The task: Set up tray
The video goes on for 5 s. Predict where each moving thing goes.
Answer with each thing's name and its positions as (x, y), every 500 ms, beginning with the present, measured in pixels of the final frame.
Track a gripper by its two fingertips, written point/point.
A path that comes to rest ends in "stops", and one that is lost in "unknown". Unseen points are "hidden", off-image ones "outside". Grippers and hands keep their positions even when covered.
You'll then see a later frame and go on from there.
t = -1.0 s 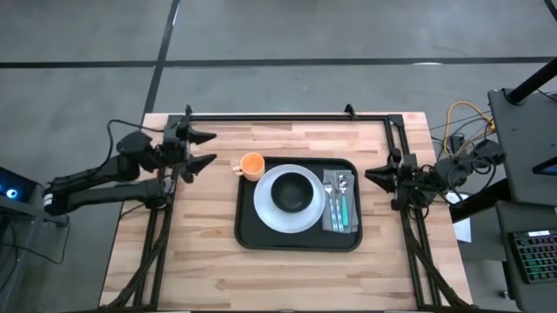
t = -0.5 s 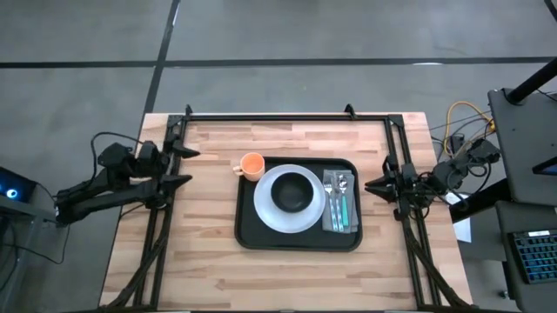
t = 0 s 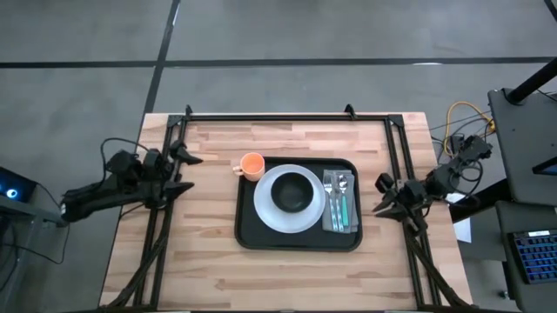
robot's left gripper: (209, 163)/(202, 183) (218, 172)/(213, 192) (219, 183)/(213, 203) (216, 184)/(209, 204) (220, 189)/(215, 208) (223, 192)/(218, 211) (227, 195)/(226, 212) (228, 191)/(227, 208) (227, 186)/(228, 204) stops
robot's right gripper: (374, 215)/(373, 212) (375, 215)/(373, 212) (371, 218)/(369, 215) (374, 220)/(373, 218) (366, 218)/(364, 216) (357, 208)/(356, 205) (351, 200)/(351, 198) stops

